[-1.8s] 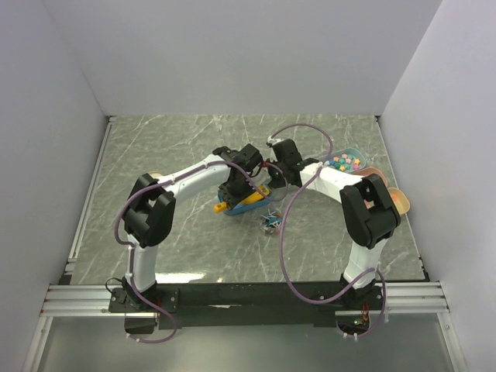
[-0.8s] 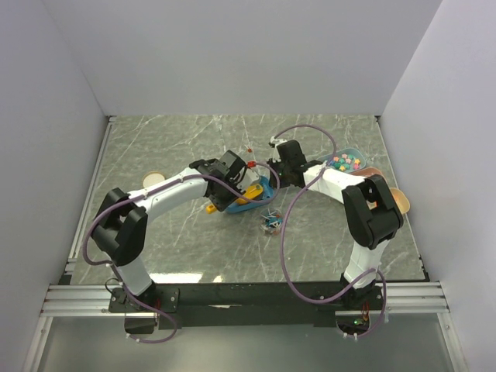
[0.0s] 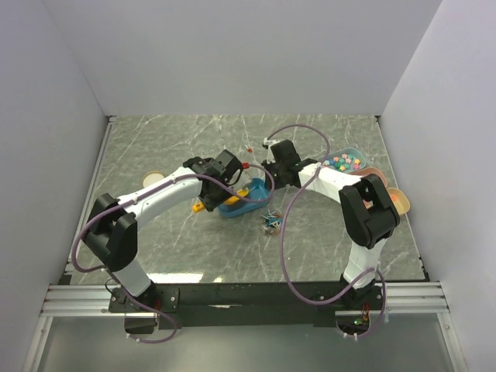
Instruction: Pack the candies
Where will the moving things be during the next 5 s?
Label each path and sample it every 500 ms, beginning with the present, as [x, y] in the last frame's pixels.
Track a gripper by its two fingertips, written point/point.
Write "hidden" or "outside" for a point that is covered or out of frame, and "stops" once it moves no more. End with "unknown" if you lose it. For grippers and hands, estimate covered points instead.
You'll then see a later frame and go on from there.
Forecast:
yellow scoop: [225, 198] [226, 186] [228, 195] [229, 199] [231, 199] hidden hidden hidden [243, 204] [248, 206] [250, 205]
robot's left gripper: [207, 202]/[210, 208] [208, 188]/[212, 193] [208, 197]/[212, 203] [210, 201]/[213, 207] [210, 199]/[213, 205] [212, 198]/[214, 204] [205, 202]/[207, 209] [212, 205]/[213, 211] [224, 207]/[226, 213] [229, 212]/[232, 218] [233, 212]/[237, 217]

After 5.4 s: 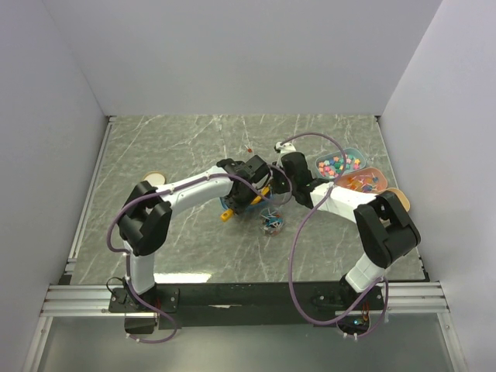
yellow scoop: [250, 201] [246, 197] [247, 197] [247, 189] [244, 180] [237, 205] [248, 225] [256, 221] [265, 216] [259, 208] [253, 199]
robot's left gripper: [232, 210]/[237, 214] [228, 206]/[232, 211] [230, 207]/[234, 211] [230, 201]/[234, 206] [225, 192]/[229, 197] [214, 209]/[216, 216] [228, 218]/[229, 225] [223, 212]/[224, 219] [226, 210]/[226, 217] [226, 216]/[226, 223] [221, 209]/[222, 216]
robot's right gripper: [271, 183]/[271, 183] [269, 182]/[269, 182] [271, 183]/[271, 183] [272, 180]/[272, 180] [269, 181]/[278, 180] [293, 167]/[311, 168] [303, 177]/[323, 181] [306, 180]/[327, 184] [305, 180]/[325, 184] [302, 180]/[322, 184] [302, 182]/[322, 186]

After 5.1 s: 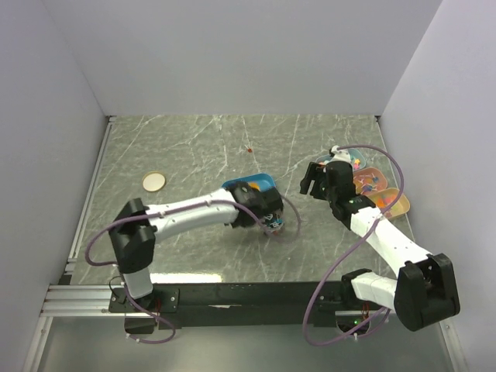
yellow scoop: [252, 197] [209, 196] [192, 195] stops
blue tray: [249, 191] [249, 191] [249, 191] [249, 191] [258, 182] [273, 164] [275, 164] [279, 164] [280, 164] stops
robot's left gripper: [215, 201]/[216, 208] [183, 205]/[189, 207] [186, 211]/[192, 212] [169, 195]/[196, 193] [150, 189]/[179, 188] stops
robot's right gripper: [302, 182]/[322, 186] [297, 185]/[315, 188] [282, 192]/[298, 194] [268, 184]/[279, 184] [280, 179]/[280, 179] [288, 151]/[300, 149] [234, 160]/[246, 160] [239, 169]/[249, 168] [242, 155]/[253, 154] [248, 167]/[255, 166] [251, 159]/[260, 158]

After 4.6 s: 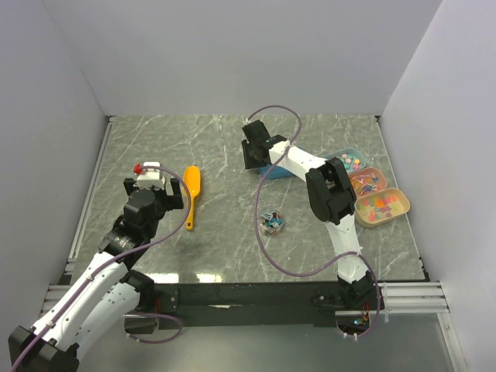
blue tray: [283, 164] [283, 164] [284, 164] [295, 160] [314, 153] [321, 151] [324, 150] stops
robot's left gripper: [149, 186]/[178, 186] [149, 186]/[178, 186] [150, 186]/[179, 186] [150, 186]/[179, 186] [150, 186]/[179, 187] [151, 186]/[180, 187] [151, 186]/[180, 187] [153, 188]/[181, 185] [150, 185]/[172, 178] [162, 177]/[164, 176] [163, 176]/[163, 176]
robot's right gripper: [248, 167]/[255, 166] [252, 156]/[261, 155] [255, 161]/[261, 160] [264, 163]/[264, 163] [290, 158]/[290, 158] [300, 155]/[300, 155] [303, 156]/[307, 155] [298, 129]/[315, 128] [295, 153]/[316, 156] stops

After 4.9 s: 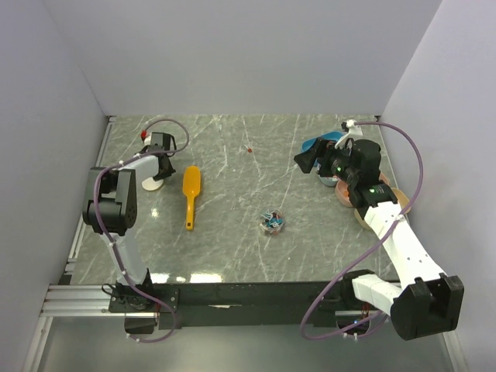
round gold jar lid: [153, 181] [164, 165] [209, 161] [224, 158] [224, 156] [226, 158] stops
robot's left gripper: [163, 176]/[163, 176] [176, 157]/[176, 157] [212, 155]/[212, 155] [221, 152]/[221, 152] [221, 149]/[221, 149] [222, 151]/[222, 151] [223, 152]/[223, 152] stops
robot's right gripper: [296, 156]/[317, 158] [290, 154]/[308, 154] [262, 158]/[275, 159] [231, 157]/[242, 154] [224, 157]/[234, 153] [222, 158]/[230, 153] [222, 160]/[230, 154] [222, 161]/[229, 156] stops

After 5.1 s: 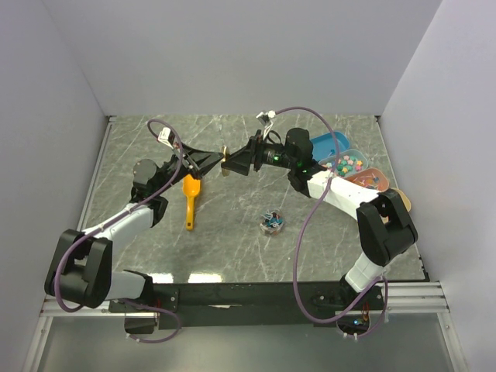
round gold jar lid: [226, 161] [226, 162] [235, 170] [254, 183] [273, 208] [272, 218] stops
robot's left gripper: [224, 155]/[224, 155] [224, 156]/[224, 156] [223, 163]/[224, 158] [180, 158]/[202, 153] [135, 180]/[164, 173] [133, 177]/[162, 170] [134, 177]/[163, 171] stops
robot's right gripper: [221, 164]/[229, 157] [222, 165]/[229, 158] [225, 170]/[234, 163] [249, 186]/[267, 179] [263, 211]/[283, 201] [261, 221]/[280, 209] stops

